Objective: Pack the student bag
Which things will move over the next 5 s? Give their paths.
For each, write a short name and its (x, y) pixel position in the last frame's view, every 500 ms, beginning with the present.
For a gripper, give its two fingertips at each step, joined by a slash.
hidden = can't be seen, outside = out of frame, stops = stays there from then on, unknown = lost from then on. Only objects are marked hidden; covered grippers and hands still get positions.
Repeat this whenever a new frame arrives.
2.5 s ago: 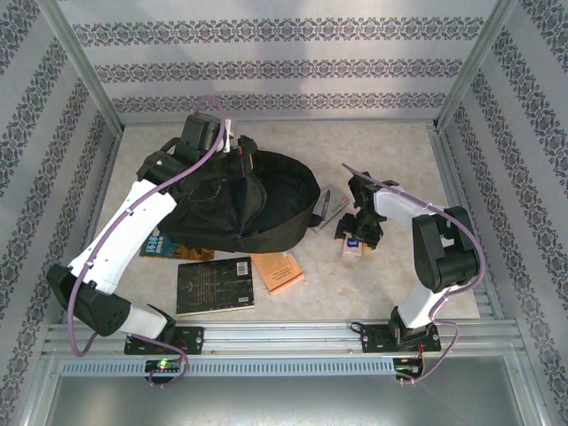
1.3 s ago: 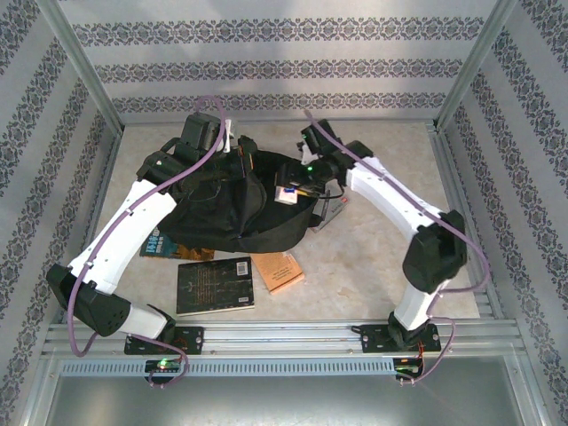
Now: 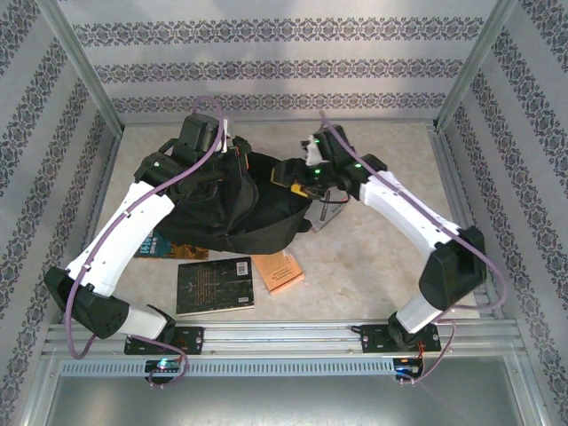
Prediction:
grey notebook with pen: (325, 208) (324, 208) (324, 208) (329, 213) (335, 219) (340, 225) (341, 225) (342, 225) (316, 199) (284, 168) (274, 182)
robot's right gripper: (274, 180)/(292, 189) (320, 187)/(330, 193) (302, 189)/(308, 192) (309, 209)/(315, 212) (313, 212)/(340, 215) (324, 221)/(353, 215) (328, 226)/(358, 222) (329, 226)/(353, 223) (330, 206)/(355, 207) (275, 172)/(298, 177) (252, 193)/(276, 198)

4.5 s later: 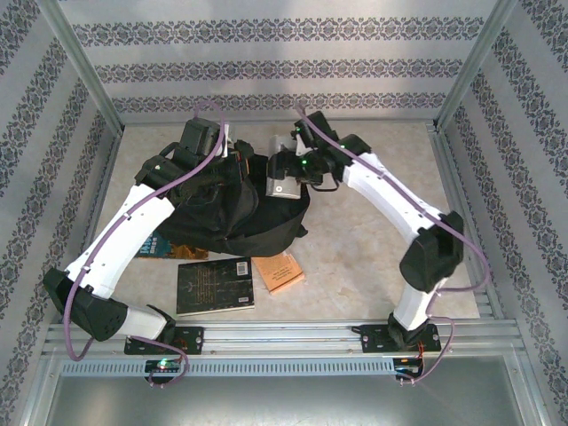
black backpack: (231, 202) (231, 202) (232, 202) (233, 202) (233, 202) (233, 201) (232, 199) (232, 192) (235, 174) (238, 168) (237, 167)
grey notebook with pen: (284, 168) (274, 182) (264, 197) (258, 206) (258, 205) (257, 204) (257, 204) (257, 199) (256, 186) (259, 177) hidden
robot's left gripper: (245, 167)/(245, 167) (245, 165)/(245, 165) (245, 163)/(245, 163) (245, 163)/(246, 163) (244, 162)/(244, 162) (239, 159)/(240, 159) (237, 155)/(237, 155) (233, 141)/(234, 141) (233, 112)/(233, 112) (241, 121)/(241, 120) (244, 144)/(254, 141)
robot's right gripper: (274, 173)/(298, 177) (252, 193)/(276, 199) (246, 193)/(274, 201) (258, 170)/(286, 174) (298, 201)/(312, 202) (289, 245)/(292, 245) (277, 247)/(277, 247) (280, 258)/(282, 257) (275, 256)/(277, 256) (278, 255)/(279, 255) (294, 260)/(300, 260)

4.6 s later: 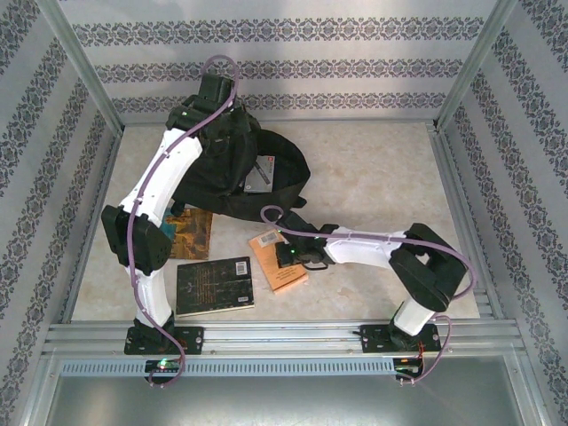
orange paperback book: (278, 261) (282, 262) (287, 264) (291, 265) (293, 267) (294, 265) (294, 249) (285, 227) (277, 209) (269, 181) (259, 154)
robot's left gripper: (242, 124)/(242, 124) (243, 151)/(256, 147) (242, 229)/(256, 227) (269, 267)/(272, 267) (275, 269)/(278, 268) (274, 269)/(278, 269) (256, 250)/(274, 246) (257, 228)/(275, 221) (269, 218)/(276, 213) (267, 195)/(270, 192) (252, 151)/(253, 148)
robot's right gripper: (283, 256)/(284, 256) (298, 253)/(306, 253) (303, 251)/(314, 253) (298, 256)/(310, 258) (301, 259)/(310, 261) (300, 262)/(301, 262) (303, 246)/(305, 247) (294, 222)/(296, 224) (289, 211)/(290, 212) (295, 181)/(307, 194) (285, 153)/(290, 176)

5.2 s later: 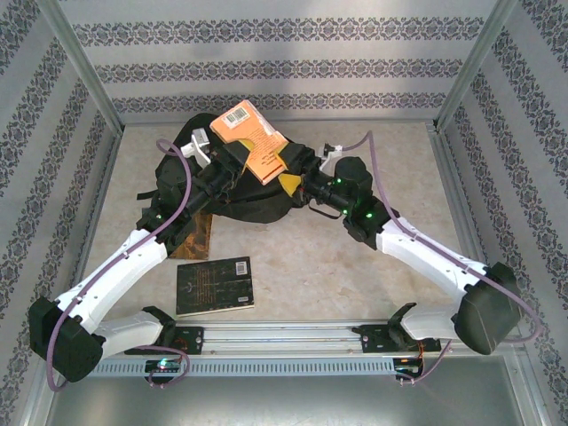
black backpack: (231, 167) (231, 167) (231, 167) (231, 167) (231, 167) (231, 167) (259, 189) (264, 193) (267, 192) (271, 190) (278, 190)
small pink tissue pack: hidden hidden hidden hidden hidden hidden (269, 201) (264, 201) (266, 199) (272, 196) (280, 196)
grey notebook with pen: hidden hidden hidden hidden hidden hidden (288, 202) (283, 206) (285, 205) (291, 201) (300, 201)
orange paperback book: (253, 142) (257, 144) (311, 180) (331, 201) (344, 219) (347, 221) (330, 197) (306, 193) hidden hidden hidden
robot's left gripper: (250, 148)/(251, 145) (250, 148)/(251, 145) (259, 167)/(268, 155) (277, 163)/(302, 169) (276, 175)/(297, 183) (284, 170)/(284, 170) (269, 149)/(269, 149) (265, 151)/(265, 151) (277, 149)/(278, 150) (286, 149)/(286, 149) (294, 149)/(294, 149)
robot's right gripper: (276, 152)/(280, 176) (267, 145)/(267, 152) (318, 176)/(319, 180) (361, 215)/(362, 220) (359, 221)/(361, 227) (359, 222)/(361, 227) (346, 194)/(349, 199) (317, 193)/(319, 198) (296, 189)/(298, 194) (276, 169)/(278, 174) (279, 157)/(281, 164)

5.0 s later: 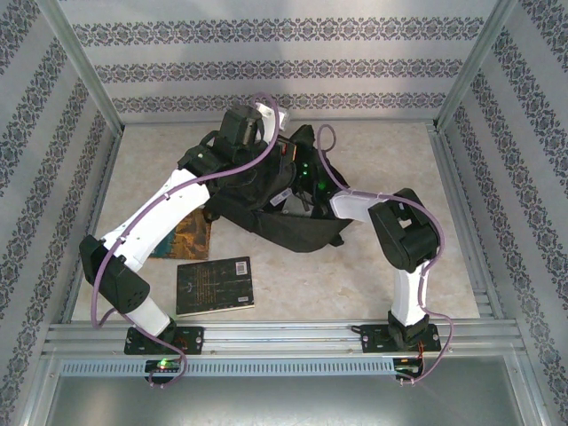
black backpack: (277, 190) (296, 187) (300, 185) (300, 185) (297, 183) stops
grey notebook with pen: (298, 201) (319, 198) (323, 193) (322, 194) hidden hidden hidden hidden hidden hidden hidden
black book with barcode: (215, 286) (215, 286) (215, 286) (215, 286) (215, 286) (215, 286) (249, 273) (260, 272) (260, 272) (258, 268) (257, 267)
robot's left gripper: (293, 149)/(294, 149) (309, 151)/(309, 151) (312, 146)/(312, 146) (300, 157)/(320, 159) (242, 194)/(268, 194) (209, 275)/(233, 272) (246, 268)/(267, 265) (236, 252)/(257, 249) (235, 245)/(255, 243) (233, 255)/(252, 252) (231, 269)/(250, 265)
robot's right gripper: (277, 159)/(280, 165) (306, 156)/(312, 172) (340, 163)/(346, 178) (369, 183)/(382, 192) (331, 201)/(347, 204) (306, 224)/(307, 224) (308, 240)/(310, 239) (293, 267)/(298, 266) (285, 289)/(286, 289) (291, 275)/(292, 275) (281, 251)/(290, 249)

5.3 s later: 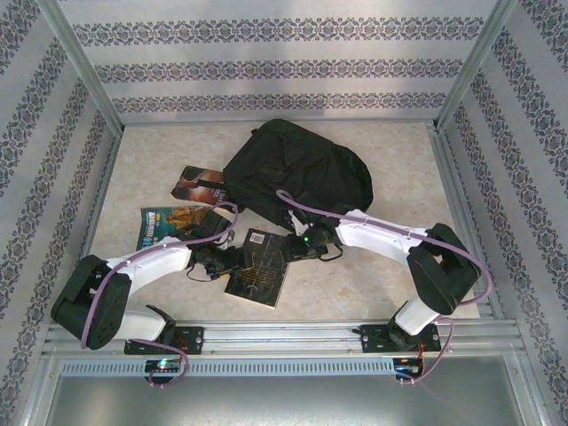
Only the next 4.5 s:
black book with barcode: (258, 268) (268, 269) (275, 269) (275, 268) (273, 266) (271, 263) (269, 261) (268, 259) (264, 256) (259, 231)
robot's left gripper: (232, 273)/(250, 267) (242, 276)/(259, 270) (249, 280)/(264, 275) (249, 281)/(263, 276) (249, 281)/(262, 276) (236, 275)/(254, 270) (232, 280)/(253, 270) (249, 270)/(260, 261) (252, 259)/(254, 257) (245, 241)/(246, 240)
robot's right gripper: (287, 258)/(298, 256) (297, 269)/(309, 270) (292, 267)/(303, 269) (292, 268)/(300, 270) (287, 269)/(294, 271) (285, 266)/(287, 266) (279, 256)/(281, 257) (279, 255)/(281, 256) (281, 256)/(286, 259) (275, 236)/(291, 243)

